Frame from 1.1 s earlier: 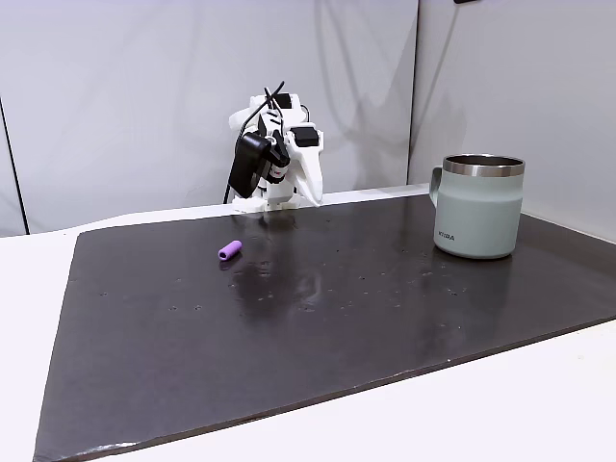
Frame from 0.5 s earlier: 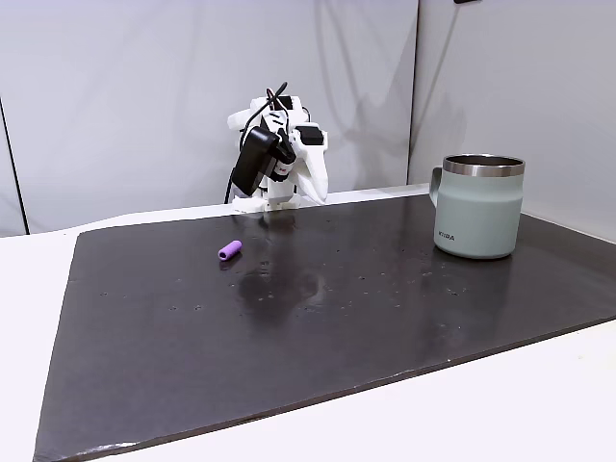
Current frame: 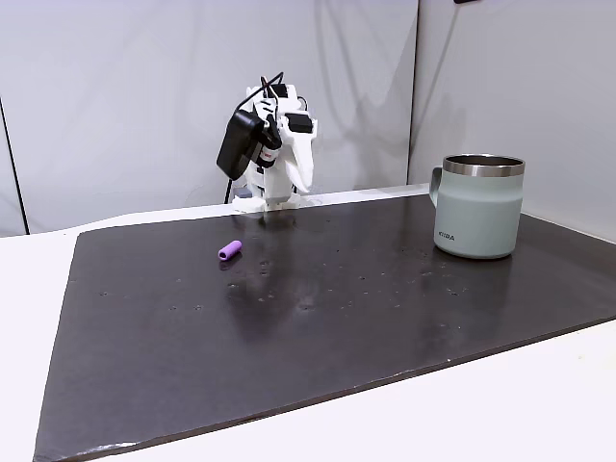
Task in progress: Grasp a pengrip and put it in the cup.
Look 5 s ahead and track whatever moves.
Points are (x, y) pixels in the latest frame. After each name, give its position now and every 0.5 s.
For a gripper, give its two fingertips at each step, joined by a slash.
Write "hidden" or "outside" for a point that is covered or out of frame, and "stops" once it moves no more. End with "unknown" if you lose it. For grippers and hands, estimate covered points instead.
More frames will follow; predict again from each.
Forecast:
purple pen grip: (230, 250) (230, 250) (230, 250) (230, 250) (230, 250) (230, 250) (229, 250) (244, 226) (337, 167) (421, 146) (470, 139)
white robot gripper: (305, 193)/(309, 190) (274, 170)/(278, 169) (248, 197)/(252, 196) (223, 224)/(227, 223) (208, 231)/(227, 232) (212, 240)/(237, 242) (221, 252)/(240, 253) (238, 226)/(251, 227) (329, 167)/(346, 167) (414, 147)/(428, 146) (463, 141)/(476, 138)

